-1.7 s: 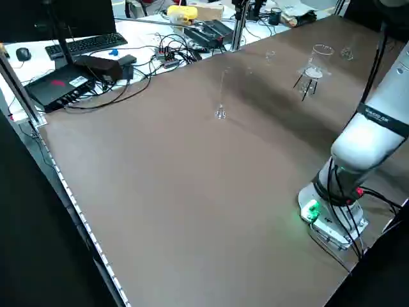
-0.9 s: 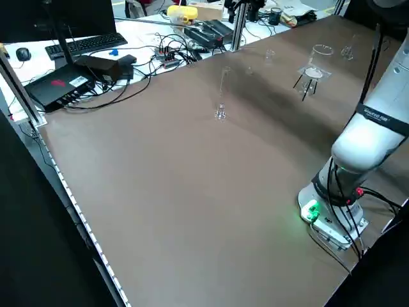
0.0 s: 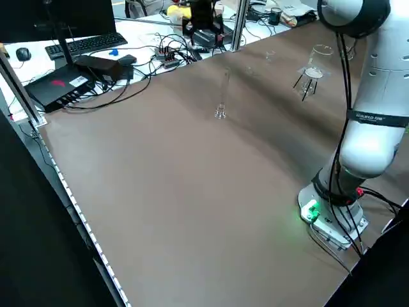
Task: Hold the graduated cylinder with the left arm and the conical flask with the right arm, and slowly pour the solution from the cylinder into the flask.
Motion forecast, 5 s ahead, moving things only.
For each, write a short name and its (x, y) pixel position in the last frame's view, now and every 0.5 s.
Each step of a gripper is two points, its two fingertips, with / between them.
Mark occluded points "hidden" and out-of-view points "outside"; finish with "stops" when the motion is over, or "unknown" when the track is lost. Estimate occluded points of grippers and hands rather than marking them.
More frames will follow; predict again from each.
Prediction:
clear glass graduated cylinder: (223, 93) (223, 93) (223, 93) (223, 93) (223, 93) (223, 93) (223, 93) (223, 93) (223, 93) (223, 93) (230, 85)
robot's left gripper: (214, 44)/(192, 44) (205, 56)/(187, 54) (206, 78)/(191, 73) (208, 91)/(195, 84) (212, 96)/(198, 90) (219, 99)/(207, 90) (228, 99)/(217, 90) (229, 98)/(221, 91) (230, 94)/(222, 87) (228, 92)/(224, 88) (229, 85)/(225, 81)
robot's right gripper: outside outside outside outside outside (359, 18)/(375, 20) (358, 22)/(372, 27) (356, 26)/(369, 32) (353, 30)/(366, 36) (351, 35)/(363, 40) (351, 35)/(364, 40)

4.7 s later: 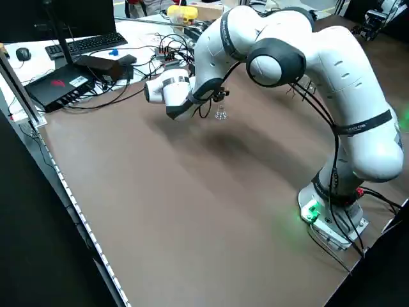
clear glass graduated cylinder: (224, 93) (236, 78) (248, 63) (261, 50) (279, 45) (293, 41) (296, 44) (298, 47) stops
robot's left gripper: (227, 92)/(223, 88) (235, 73)/(231, 69) (249, 59)/(245, 55) (267, 49)/(263, 46) (286, 43)/(282, 40) (298, 46)/(294, 43) (301, 49)/(297, 47) (301, 52)/(297, 50) stops

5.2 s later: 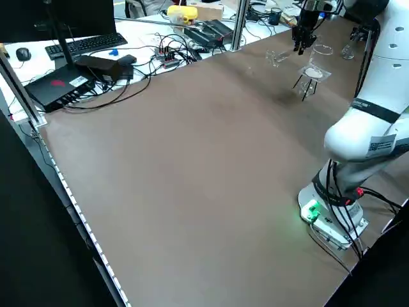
clear glass conical flask: (350, 49) (349, 45) (348, 41) (348, 36) (348, 30) (345, 28) (343, 26) (342, 25) stops
robot's right gripper: (351, 38)/(357, 41) (351, 36)/(357, 39) (350, 32)/(355, 35) (349, 24)/(356, 26) (349, 19)/(355, 21) (345, 19)/(352, 21) (344, 17)/(350, 19) (343, 15)/(349, 16) (340, 14)/(347, 15) stops

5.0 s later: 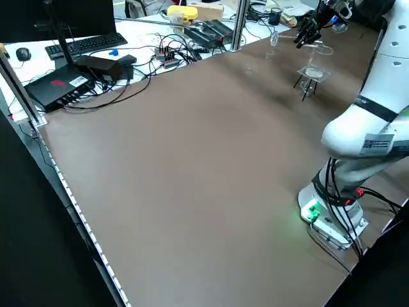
clear glass graduated cylinder: (297, 42) (298, 42) (297, 40) (295, 38) (289, 37) (273, 37) (256, 50) (240, 69) (235, 76) (233, 80) (231, 84)
robot's left gripper: (297, 48)/(294, 43) (298, 48)/(295, 43) (298, 47)/(295, 43) (301, 46)/(296, 43) (300, 36)/(294, 34) (282, 31)/(276, 30) (256, 50)/(251, 48) (242, 68)/(238, 65) (241, 75)/(237, 72) (239, 79)/(235, 76) (238, 83)/(234, 80)
robot's right gripper: (339, 12)/(346, 13) (339, 10)/(346, 11) (341, 7)/(348, 8) (340, 7)/(347, 8) (339, 6)/(346, 7) (342, 6)/(349, 6) (340, 10)/(348, 9) (335, 16)/(343, 16) (333, 19)/(340, 19) (332, 20)/(340, 21) (332, 24)/(340, 25)

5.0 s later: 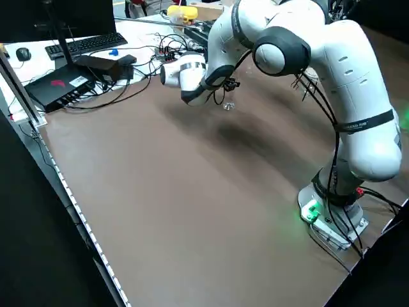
robot's left gripper: (238, 83)/(234, 80) (237, 85)/(233, 82) (234, 90)/(223, 80) (214, 81)/(203, 69) (233, 43)/(221, 34) (261, 36)/(247, 31) (268, 36)/(248, 35) (269, 27)/(248, 28) (266, 13)/(246, 15) (259, 12)/(239, 12) (255, 12)/(236, 13)
robot's right gripper: (332, 24)/(340, 25) (332, 26)/(339, 28) (331, 29)/(339, 31) (331, 30)/(338, 32) (330, 31)/(337, 34) (326, 35)/(333, 38) (327, 33)/(334, 36) (328, 31)/(335, 34) (326, 33)/(334, 37) stops

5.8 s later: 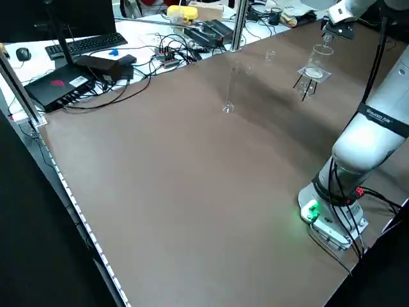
clear glass conical flask: (328, 37) (328, 37) (327, 37) (327, 36) (327, 36) (326, 36) (328, 27) (331, 18) (333, 16) (334, 15) (336, 14)
robot's left gripper: (250, 1)/(232, 6) (250, 4)/(233, 10) (252, 5)/(234, 11) (255, 4)/(237, 10) (254, 4)/(237, 10) (253, 4)/(235, 10) (255, 4)/(238, 10) (258, 3)/(240, 9) (258, 3)/(240, 9) outside/(243, 6) outside/(244, 4)
robot's right gripper: (324, 34)/(332, 37) (324, 34)/(331, 37) (324, 33)/(331, 36) (324, 32)/(331, 35) (324, 31)/(331, 35) (323, 35)/(330, 38) (322, 31)/(330, 34) (324, 14)/(331, 17) outside/(334, 1) (329, 0)/(336, 2) (333, 9)/(340, 11)

